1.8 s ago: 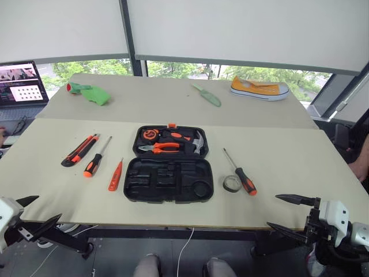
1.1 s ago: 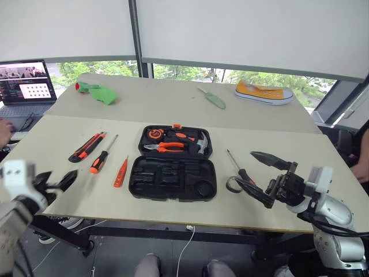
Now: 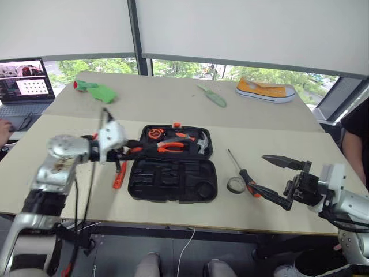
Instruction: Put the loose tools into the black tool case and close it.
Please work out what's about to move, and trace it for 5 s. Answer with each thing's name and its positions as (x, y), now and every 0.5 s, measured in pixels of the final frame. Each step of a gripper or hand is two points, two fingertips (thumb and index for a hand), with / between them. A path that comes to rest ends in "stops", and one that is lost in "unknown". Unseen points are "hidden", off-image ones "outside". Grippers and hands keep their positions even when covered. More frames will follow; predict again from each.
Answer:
black and orange screwdriver: (151, 147) (154, 153) (157, 159) (160, 163) (160, 163) (159, 163) (161, 163) (160, 163) stops
left gripper: (143, 144)/(144, 151) (148, 150)/(148, 156) (152, 156)/(152, 161) (156, 161)/(156, 165) (144, 159)/(148, 172) (128, 162)/(135, 185) (129, 167)/(135, 193) (132, 167)/(138, 193) (133, 167)/(138, 194) (132, 169)/(138, 196) (132, 170)/(137, 197)
right gripper: (262, 156)/(248, 184) (258, 156)/(245, 183) (254, 156)/(243, 182) (251, 155)/(240, 181) (271, 174)/(255, 192) (281, 190)/(262, 202) (261, 180)/(246, 191) (254, 176)/(245, 183) (255, 172)/(243, 180) (255, 176)/(241, 185) (254, 179)/(241, 186)

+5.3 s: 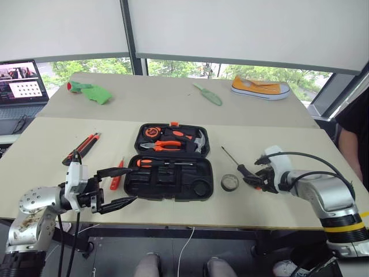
black and orange screwdriver: (158, 163) (152, 164) (155, 163) (154, 162) (154, 162) (153, 162) (152, 163) (152, 163) (150, 163) (153, 163) (154, 162)
black and orange screwdriver: (246, 173) (228, 144) (181, 166) (181, 166) (181, 169) (181, 169) (180, 170) (179, 170) (178, 170) (181, 170) (182, 170)
orange voltage tester pen: (117, 175) (111, 178) (114, 176) (112, 176) (112, 176) (112, 176) (111, 176) (110, 177) (109, 177) (107, 169) (122, 164)
orange and black utility knife: (81, 149) (73, 152) (77, 149) (76, 149) (76, 149) (75, 150) (75, 151) (73, 151) (72, 152) (76, 150) (77, 149)
roll of black tape: (230, 182) (224, 181) (227, 182) (226, 181) (226, 181) (225, 181) (224, 180) (224, 181) (223, 182) (226, 182) (226, 182)
black tool case: (170, 163) (164, 163) (167, 162) (166, 162) (166, 162) (165, 162) (164, 163) (163, 163) (162, 163) (165, 163) (166, 163)
left gripper: (133, 170)/(138, 197) (124, 163)/(135, 187) (112, 164)/(126, 184) (111, 164)/(126, 184) (110, 164)/(125, 183) (108, 165)/(123, 184) (104, 168)/(119, 186) (61, 186)/(82, 190) (98, 182)/(114, 181) (104, 174)/(111, 174) (116, 165)/(119, 170)
right gripper: (254, 174)/(243, 178) (235, 144)/(229, 152) (189, 163)/(189, 170) (188, 163)/(187, 170) (185, 158)/(184, 169) (175, 152)/(174, 164) (170, 165)/(170, 168) (195, 148)/(193, 167) (208, 141)/(205, 173) (205, 136)/(201, 169) (204, 142)/(201, 175)
hand on the right: outside outside outside outside outside (345, 234)/(347, 242) (353, 234)/(348, 243) (361, 233)/(360, 245) outside outside outside

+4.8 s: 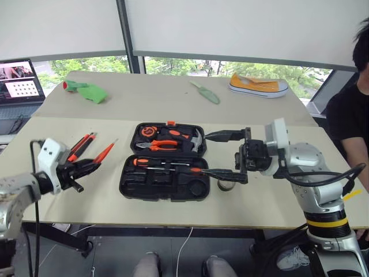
orange voltage tester pen: (100, 158) (155, 174) (147, 171) (150, 171) (155, 174) (156, 173) (156, 173) (154, 173) (147, 174) stops
left gripper: (96, 160)/(101, 164) (146, 171)/(146, 178) (140, 166)/(138, 173) (142, 167)/(142, 173) (151, 157)/(151, 174) (160, 161)/(152, 178) (149, 167)/(146, 176) (149, 170)/(147, 176) (144, 170)/(141, 177) (141, 169)/(139, 176) (149, 163)/(145, 170)
right gripper: (204, 137)/(200, 170) (206, 151)/(204, 182) (210, 157)/(208, 188) (211, 158)/(209, 188) (210, 156)/(208, 186) (211, 158)/(208, 187) (212, 160)/(209, 188) (212, 162)/(208, 189) stops
hand on the left: outside outside outside (342, 110)/(326, 121) (338, 113)/(329, 122) (338, 107)/(330, 113) (338, 109)/(330, 115) (337, 109)/(329, 114) (333, 108)/(324, 114) stops

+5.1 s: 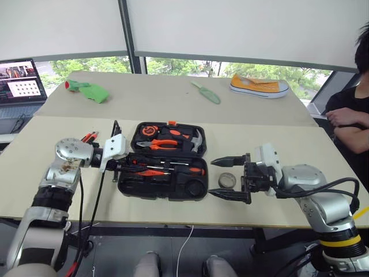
orange and black utility knife: (79, 148) (79, 148) (73, 151) (82, 148) (77, 150) (87, 144) (98, 137) (151, 181) (155, 185) stops
left gripper: (152, 161)/(146, 169) (152, 166)/(148, 171) (131, 158)/(141, 167) (0, 202)/(32, 200) (51, 154)/(74, 159) (75, 144)/(89, 150) (99, 134)/(104, 141) (141, 175)/(141, 190) (144, 176)/(144, 190) (147, 168)/(154, 187) (152, 176)/(156, 188)
right gripper: (210, 163)/(207, 191) (209, 165)/(207, 193) (210, 158)/(205, 185) (219, 156)/(208, 184) (215, 152)/(204, 181) (219, 155)/(208, 183) (223, 158)/(212, 185) (228, 165)/(222, 194) (228, 165)/(221, 195) (228, 167)/(221, 196) (229, 168)/(221, 195)

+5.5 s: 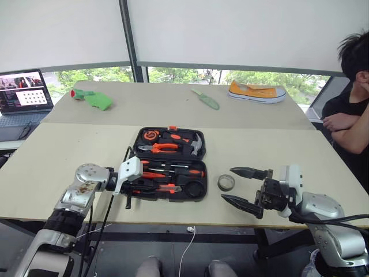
black and orange screwdriver: (155, 163) (156, 164) (156, 164) (156, 164) (154, 164) (154, 164) (155, 164) (153, 163) (162, 168) stops
black and orange screwdriver: (180, 172) (182, 173) (182, 173) (183, 173) (180, 173) (180, 173) (181, 172) (181, 172) (192, 175) stops
orange voltage tester pen: (148, 175) (149, 175) (149, 175) (150, 175) (147, 176) (147, 176) (147, 175) (146, 175) (157, 180) stops
orange and black utility knife: (154, 188) (156, 189) (156, 189) (157, 189) (155, 190) (155, 190) (155, 189) (154, 189) (167, 194) (167, 198) (166, 198)
roll of black tape: (226, 183) (228, 184) (228, 184) (229, 184) (195, 175) (196, 189) (196, 190) (195, 191) (208, 194) (209, 198) (208, 197)
black tool case: (165, 165) (166, 165) (167, 165) (167, 165) (164, 166) (165, 166) (166, 165) (165, 164) (176, 167) stops
left gripper: (158, 184)/(157, 188) (147, 168)/(146, 190) (140, 177)/(145, 204) (142, 174)/(148, 201) (140, 177)/(148, 203) (137, 179)/(146, 205) (114, 157)/(122, 169) (116, 148)/(118, 149) (140, 160)/(141, 162) (117, 161)/(125, 167) (145, 149)/(145, 152)
right gripper: (229, 169)/(221, 195) (265, 183)/(252, 204) (235, 178)/(229, 202) (227, 182)/(224, 189) (197, 180)/(193, 186) (197, 193)/(195, 198) (212, 171)/(209, 178) (214, 159)/(214, 160) (212, 163)/(212, 166) (229, 165)/(225, 173) (208, 155)/(209, 158)
hand on the left: (332, 115)/(323, 120) (334, 115)/(326, 120) (334, 114)/(325, 119) (337, 114)/(329, 119) (333, 112)/(325, 117) (333, 112)/(325, 117) (334, 111)/(325, 116) (334, 109)/(326, 114) (339, 111)/(331, 116) (336, 110)/(327, 115) (333, 110)/(325, 115)
hand on the right: (362, 85)/(367, 81) outside (351, 83)/(344, 93) (360, 85)/(354, 92) (357, 78)/(349, 88) (357, 74)/(350, 87) (355, 76)/(348, 88) (356, 77)/(351, 88) (356, 81)/(350, 91) (353, 81)/(348, 90) (352, 79)/(344, 88)

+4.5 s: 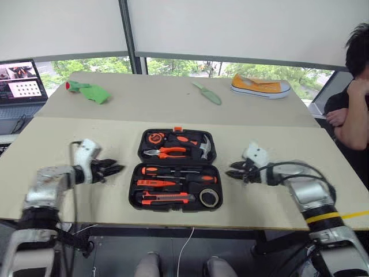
black tool case: (176, 171) (175, 170) (176, 166) (178, 160) (180, 164) (180, 185) (179, 184) (173, 174) (173, 171) (172, 173) (170, 173)
left gripper: (117, 161)/(125, 167) (145, 149)/(145, 152) (142, 146)/(143, 149) (139, 142)/(141, 145) (132, 147)/(136, 152) (117, 162)/(127, 172) (133, 149)/(134, 151) (138, 156)/(139, 159) (152, 146)/(153, 148) (179, 168)/(180, 169) (177, 167)/(178, 169)
right gripper: (229, 165)/(225, 173) (208, 155)/(209, 158) (209, 149)/(210, 153) (215, 145)/(214, 148) (227, 151)/(225, 157) (245, 173)/(239, 188) (227, 205)/(227, 207) (206, 184)/(206, 186) (207, 186)/(207, 188) (193, 191)/(193, 193) (192, 194)/(192, 196)
hand on the left: (336, 110)/(327, 115) (333, 110)/(325, 115) (334, 109)/(326, 114) (336, 109)/(328, 114) (336, 110)/(328, 114) (333, 112)/(325, 116) (334, 112)/(326, 116) (340, 112)/(332, 115) (360, 115)/(352, 121) outside outside
hand on the right: (353, 81)/(348, 90) (352, 79)/(344, 88) (353, 77)/(346, 86) (357, 77)/(352, 85) (357, 78)/(351, 86) (348, 80)/(339, 89) (352, 85)/(345, 94) (364, 84)/(359, 93) outside outside (352, 162)/(359, 174)

